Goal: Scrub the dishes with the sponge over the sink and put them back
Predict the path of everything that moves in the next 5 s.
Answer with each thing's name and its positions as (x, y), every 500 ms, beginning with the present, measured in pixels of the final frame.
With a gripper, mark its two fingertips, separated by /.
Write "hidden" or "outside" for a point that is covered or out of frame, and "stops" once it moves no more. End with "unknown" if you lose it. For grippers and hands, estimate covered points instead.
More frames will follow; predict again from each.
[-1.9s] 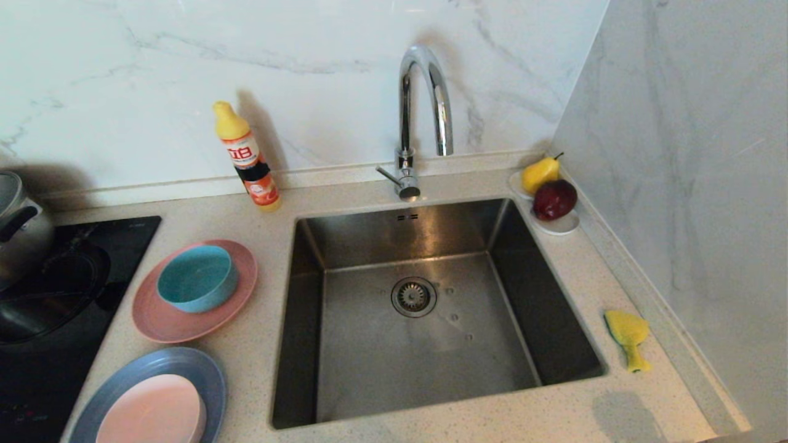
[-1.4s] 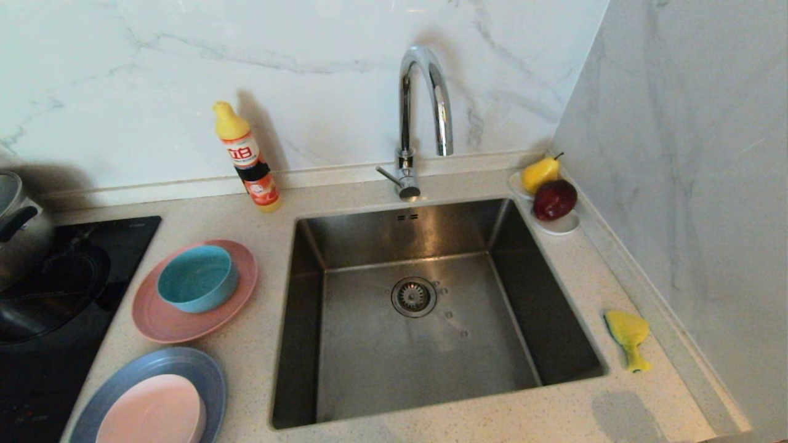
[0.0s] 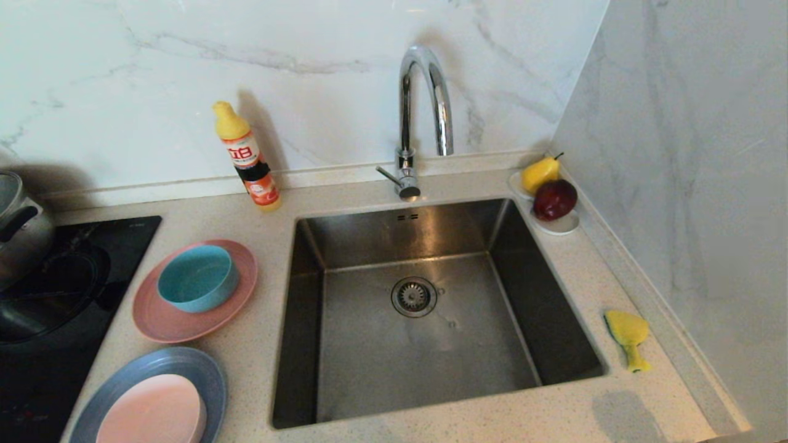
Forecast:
robot's left gripper: outside (99, 278)/(100, 278) (132, 249)/(168, 245) (149, 252)/(205, 244) (178, 235)/(236, 228) (199, 222)/(254, 215) (206, 204)/(261, 197) (212, 193)/(265, 186) (215, 191)/(267, 184) (218, 190)/(269, 183) (240, 185)/(252, 184)

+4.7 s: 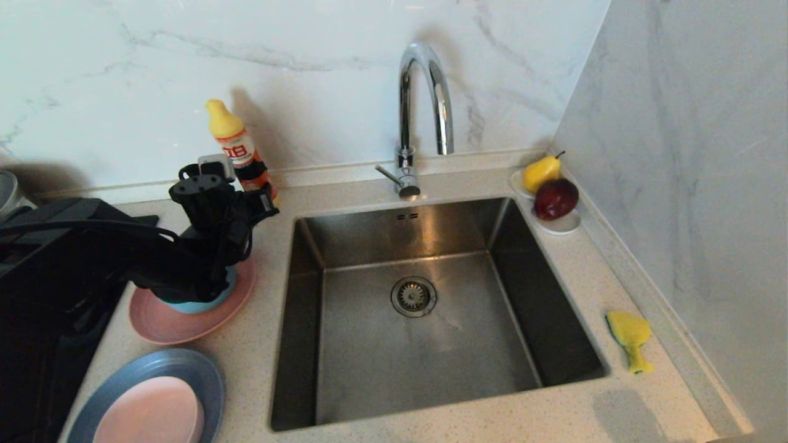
robot's left gripper: (229, 189)/(261, 184) (246, 183)/(247, 183) (241, 183)/(242, 183) (232, 191)/(252, 188) (221, 188)/(262, 182) (222, 176)/(270, 169) (229, 173)/(277, 166) (234, 175)/(281, 167) (233, 172)/(281, 163) (235, 171)/(283, 162) (245, 164)/(275, 159)

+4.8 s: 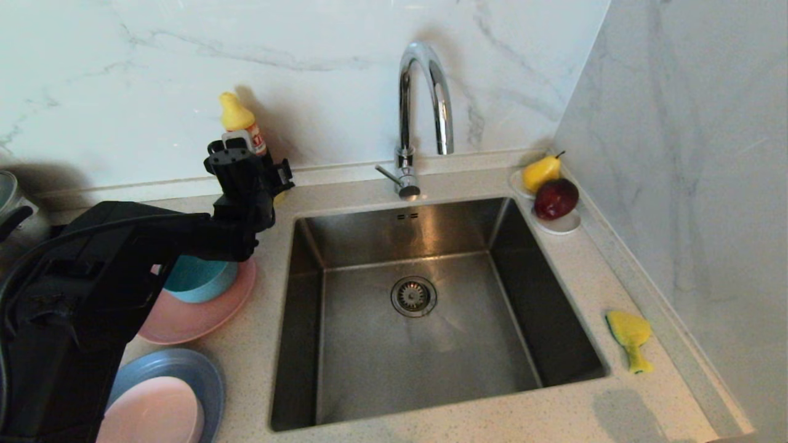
yellow dish soap bottle: (252, 149) (254, 147) (243, 131) (208, 94) (140, 66) (70, 75) (63, 73) (117, 28) (216, 16) (330, 19) (440, 22)
robot's left gripper: (238, 167)/(282, 160) (250, 165)/(273, 161) (240, 151)/(263, 147) (210, 117)/(239, 111) (136, 80)/(178, 76) (102, 127)/(150, 135) (90, 109)/(139, 131) (157, 71)/(207, 109) outside/(272, 38) outside outside

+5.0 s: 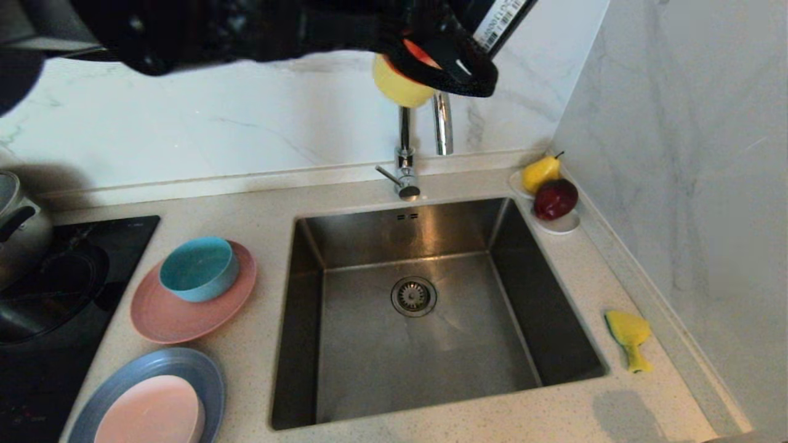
yellow dish soap bottle: (440, 22) hidden hidden (643, 219) (639, 293) (634, 321) (620, 340) (598, 353) (586, 364) (574, 370) (568, 373)
robot's left gripper: outside outside/(596, 35) (611, 97)/(647, 151) (632, 187)/(654, 237) (615, 253)/(630, 300) (586, 289)/(598, 332) (566, 308)/(573, 345) (544, 321)/(549, 354) (541, 338)/(542, 370) (533, 336)/(532, 367) (527, 338)/(523, 368)

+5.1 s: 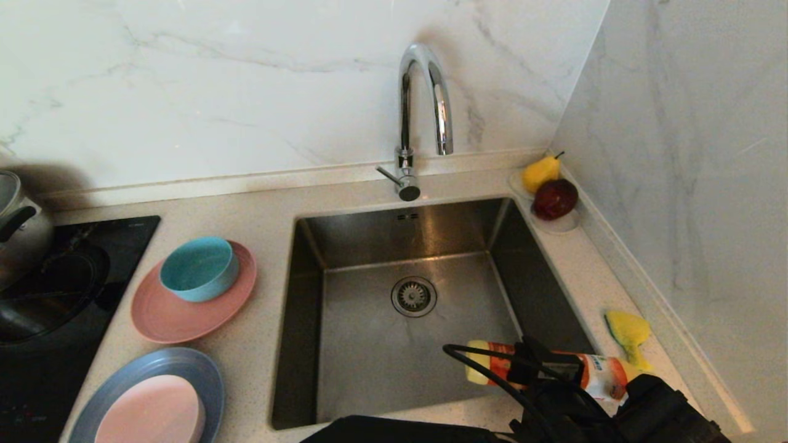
yellow dish soap bottle: (568, 373) (566, 377) (569, 372) (573, 365) (574, 361) (572, 360) (571, 356) (569, 352) stops
robot's left gripper: (526, 338)/(522, 368) (527, 342)/(520, 371) (532, 339)/(527, 368) (540, 325)/(533, 352) (537, 323)/(528, 350) (535, 322)/(526, 349) (536, 320)/(528, 347) stops

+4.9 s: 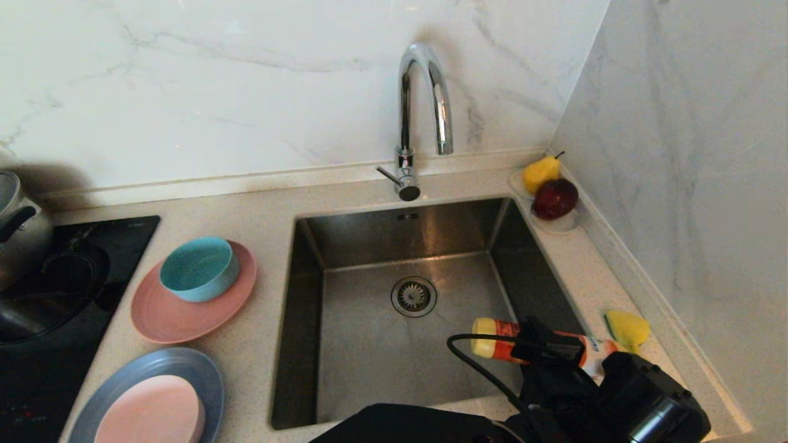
yellow dish soap bottle: (565, 352) (568, 349) (580, 339) (595, 317) (599, 258) (603, 198) (624, 121) (547, 47) (409, 6) (221, 4) (146, 38)
robot's left gripper: (530, 318)/(523, 343) (532, 317)/(525, 343) (539, 310)/(538, 336) (552, 306)/(562, 332) (547, 267)/(565, 292) (545, 207)/(572, 231) (547, 143)/(585, 166) (515, 50)/(565, 69) outside outside (98, 40)/(150, 37)

